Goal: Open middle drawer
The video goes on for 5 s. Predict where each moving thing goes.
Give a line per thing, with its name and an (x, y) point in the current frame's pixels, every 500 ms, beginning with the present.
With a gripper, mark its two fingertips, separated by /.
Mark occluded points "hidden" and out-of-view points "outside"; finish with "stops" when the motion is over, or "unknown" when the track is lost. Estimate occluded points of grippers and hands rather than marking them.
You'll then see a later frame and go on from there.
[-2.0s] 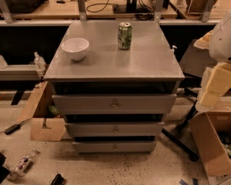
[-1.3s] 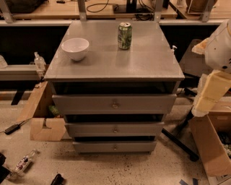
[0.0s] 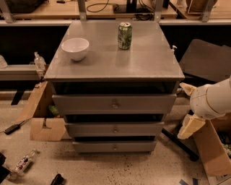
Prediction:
robot gripper: (180, 85)/(180, 137) (178, 88)/(178, 139) (170, 99)/(171, 146) (166, 106)/(167, 150) (164, 112)/(165, 154) (154, 116)/(157, 155) (147, 119)/(151, 156) (143, 118)/(148, 154) (142, 117)/(148, 150) (142, 120)/(146, 148) (142, 122)/(145, 143)

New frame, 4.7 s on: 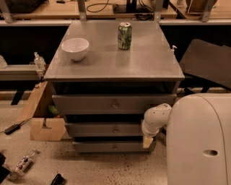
robot gripper: (142, 121)/(145, 147) (143, 123)/(145, 141) (143, 126)/(144, 135) (143, 126)/(144, 135) (143, 126)/(144, 135) (143, 126)/(144, 135) (143, 126)/(144, 135) (143, 126)/(144, 135) (143, 123)/(144, 142) (142, 120)/(146, 151) (142, 119)/(146, 151)

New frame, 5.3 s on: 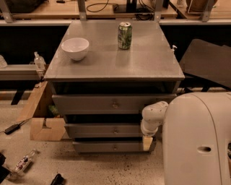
robot gripper: (142, 120)/(146, 150) (143, 123)/(145, 142) (143, 127)/(144, 135) (143, 127)/(144, 135) (143, 127)/(144, 135) (143, 127)/(144, 135) (143, 128)/(144, 135) (143, 128)/(144, 136) (144, 130)/(144, 136) stops

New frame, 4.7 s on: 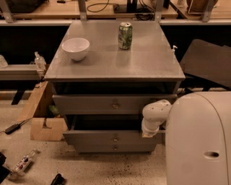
robot gripper: (144, 131)/(144, 136) (144, 131)/(145, 136) (144, 132)/(145, 137) (144, 130)/(145, 139) (144, 125)/(147, 148) (144, 122)/(148, 154) (145, 128)/(147, 154) (147, 141)/(148, 154) (147, 148)/(149, 155) (145, 146)/(147, 153) (143, 141)/(144, 147)

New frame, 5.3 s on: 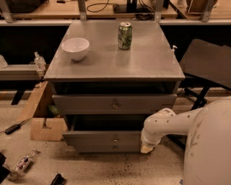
gray drawer with round knob: (114, 131) (114, 131) (114, 131) (114, 131) (114, 131) (114, 133) (114, 134) (114, 135) (114, 136) (114, 137) (114, 138)
robot gripper: (143, 136)/(144, 152) (141, 128)/(143, 160) (139, 125)/(142, 160) (137, 124)/(140, 156) (137, 129)/(138, 151) (138, 136)/(138, 147) (138, 139)/(139, 145) (138, 140)/(139, 147) (138, 142)/(139, 149) (139, 145)/(139, 151) (139, 147)/(140, 154)

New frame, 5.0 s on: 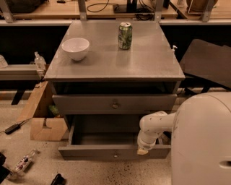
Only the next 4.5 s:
gray drawer with round knob: (114, 138) (114, 139) (114, 141) (114, 142) stops
robot gripper: (139, 147)/(140, 154) (140, 149)/(140, 155) (140, 151)/(141, 158) (140, 154)/(141, 160) (141, 156)/(141, 163) (141, 156)/(141, 164) (141, 156)/(141, 165) (142, 145)/(144, 174) (144, 136)/(147, 169) (147, 131)/(149, 145)

